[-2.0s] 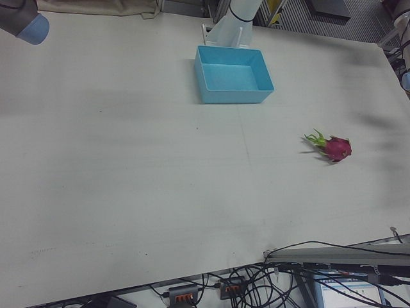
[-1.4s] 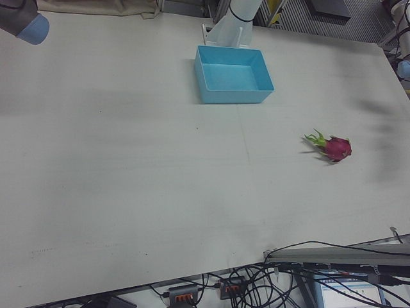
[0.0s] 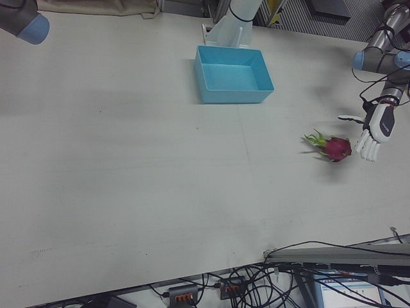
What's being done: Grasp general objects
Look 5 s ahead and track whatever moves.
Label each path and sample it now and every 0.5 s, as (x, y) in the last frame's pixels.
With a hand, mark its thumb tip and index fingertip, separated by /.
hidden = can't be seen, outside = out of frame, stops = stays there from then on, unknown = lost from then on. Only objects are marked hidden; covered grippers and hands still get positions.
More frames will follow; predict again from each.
white robot hand: (339, 117)/(357, 151) (338, 123)/(352, 154) (337, 130)/(346, 156) (337, 133)/(343, 158) (336, 132)/(342, 161) (335, 130)/(341, 162) (333, 128)/(340, 162) (332, 126)/(338, 162) (330, 126)/(334, 159) (330, 126)/(329, 157) (329, 128)/(325, 156)

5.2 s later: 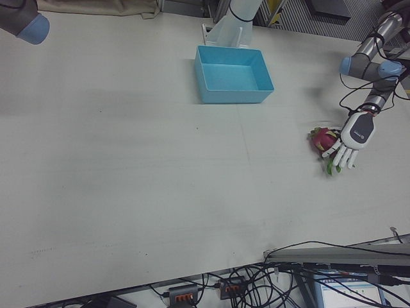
pink dragon fruit: (327, 144) (327, 143) (328, 143) (327, 126) (326, 108) (322, 89) (313, 66) (292, 48) (271, 41) (251, 52) (232, 64)
white robot hand: (329, 128)/(324, 156) (329, 127)/(325, 154) (330, 126)/(326, 152) (332, 110)/(324, 135) (334, 93)/(321, 118) (334, 76)/(316, 99) (326, 60)/(302, 72) (306, 44)/(280, 52) (289, 33)/(261, 43) (287, 32)/(252, 51) (284, 30)/(243, 59)

